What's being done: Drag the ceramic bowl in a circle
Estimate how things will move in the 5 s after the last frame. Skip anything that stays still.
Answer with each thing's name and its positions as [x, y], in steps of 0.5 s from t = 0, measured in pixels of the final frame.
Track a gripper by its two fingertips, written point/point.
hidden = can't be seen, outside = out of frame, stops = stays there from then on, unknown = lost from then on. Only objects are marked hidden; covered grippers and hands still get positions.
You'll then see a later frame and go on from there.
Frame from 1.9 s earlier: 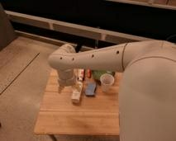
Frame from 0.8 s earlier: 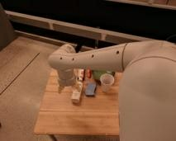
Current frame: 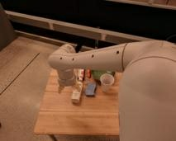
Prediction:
robot's right gripper: [62, 93]/[79, 91] [64, 89]/[81, 87] [84, 73]/[100, 70] [87, 72]/[103, 70] [109, 64]/[125, 63] [111, 63]/[127, 62] [117, 66]/[132, 63] [113, 68]/[127, 66] [111, 68]/[123, 66] [112, 70]/[125, 69] [106, 72]/[118, 70]

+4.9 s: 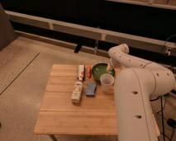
green ceramic bowl: [103, 72] [102, 72] [103, 72] [107, 71] [107, 68] [98, 68] [102, 72] [110, 74] [105, 71] [100, 69] [99, 69]
translucent plastic cup: [107, 82] [107, 82] [107, 83] [107, 83] hidden [107, 83] [108, 84] [110, 86] hidden hidden hidden
small orange cylinder: [89, 72] [89, 72] [89, 72] [89, 72] [89, 72] [86, 72] stops
robot's right gripper: [107, 71]/[119, 70] [107, 72]/[112, 72] [112, 71]/[113, 71] [117, 71]/[118, 71] [116, 65]/[117, 65] [107, 66]/[108, 66] [111, 70]/[112, 70] [120, 73]/[121, 72] [121, 68]/[122, 67] [110, 66]/[111, 65] [105, 67]/[109, 66]

